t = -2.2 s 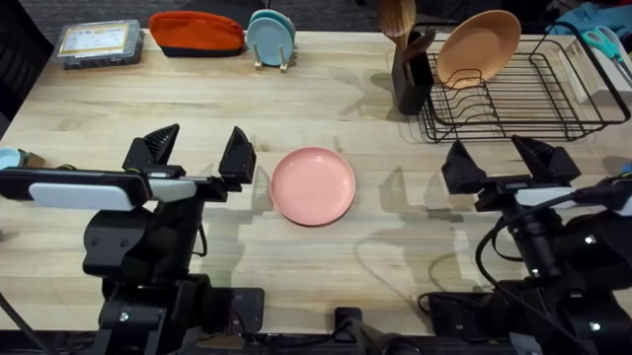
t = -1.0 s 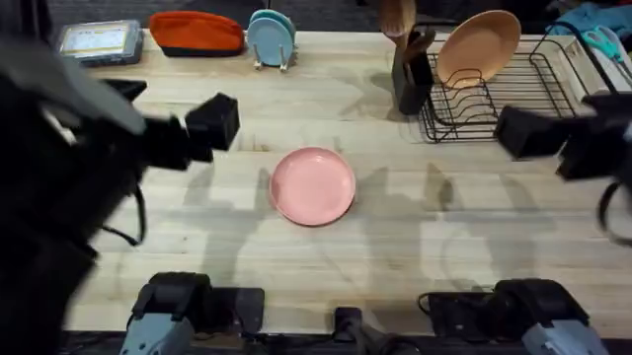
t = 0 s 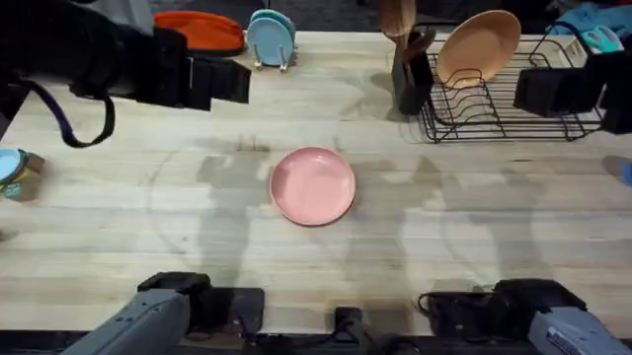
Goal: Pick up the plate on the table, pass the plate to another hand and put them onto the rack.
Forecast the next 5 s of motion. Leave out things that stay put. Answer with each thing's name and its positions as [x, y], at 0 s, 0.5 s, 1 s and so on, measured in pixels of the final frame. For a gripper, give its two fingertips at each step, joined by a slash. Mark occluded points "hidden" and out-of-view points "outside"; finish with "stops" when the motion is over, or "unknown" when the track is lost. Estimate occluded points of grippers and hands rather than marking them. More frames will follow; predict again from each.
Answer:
pink plate: [313, 186] [313, 186] [313, 186] [313, 186] [309, 184] [304, 180] [313, 171] [342, 153] [367, 141] [379, 138] [379, 137]
robot's left gripper: [172, 82]/[233, 89] [201, 122]/[252, 124] [217, 147]/[262, 145] [248, 162]/[287, 158] [249, 160]/[291, 162] [252, 170]/[280, 171] [275, 167]/[275, 167] [307, 127]/[307, 127] [337, 103]/[337, 103] [348, 97]/[348, 97] [348, 95]/[348, 95]
robot's right gripper: [528, 74]/[608, 65] [518, 77]/[595, 68] [501, 79]/[568, 71] [477, 87]/[534, 80] [476, 86]/[532, 80] [476, 86]/[532, 80] [470, 89]/[524, 83] [469, 89]/[524, 84] [470, 88]/[524, 83] [445, 98]/[485, 96] [440, 103]/[474, 107]

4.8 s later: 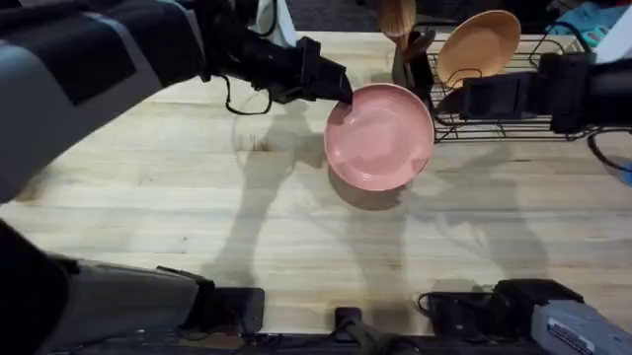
pink plate: [379, 137] [378, 137] [377, 137] [377, 138] [376, 138] [375, 137] [374, 137] [381, 150] [458, 140] [566, 85] [581, 53]
robot's left gripper: [348, 95]/[348, 95] [348, 95]/[348, 95] [348, 95]/[348, 95] [348, 94]/[349, 94] [348, 94]/[349, 94] [348, 94]/[349, 94] [343, 95]/[352, 92] [332, 98]/[368, 85] [328, 64]/[371, 56] [369, 69]/[416, 73] [383, 78]/[431, 86]
robot's right gripper: [441, 99]/[476, 101] [442, 109]/[480, 117] [432, 121]/[481, 127] [413, 129]/[466, 134] [395, 131]/[444, 140] [399, 138]/[430, 143] [415, 141]/[416, 141] [418, 145]/[418, 145] [505, 146]/[505, 146] outside outside

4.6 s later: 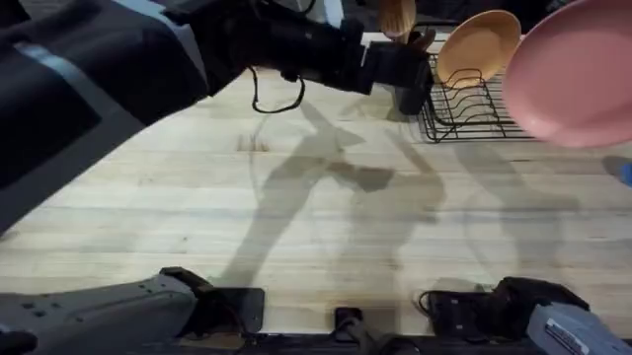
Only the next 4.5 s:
pink plate: [589, 72] [579, 48] [569, 24] [551, 15] [529, 20] [509, 34] [495, 46] [485, 58] stops
robot's left gripper: [373, 72]/[420, 77] [383, 78]/[432, 87] [371, 105]/[418, 112] [367, 112]/[415, 119] [369, 106]/[416, 113] [366, 104]/[413, 111] [366, 104]/[414, 111] [366, 104]/[413, 111] [366, 103]/[413, 111] [370, 90]/[418, 98]
robot's right gripper: outside outside outside outside outside outside [528, 11]/[528, 11] [512, 31]/[512, 31] [496, 56]/[523, 7] [506, 47]/outside

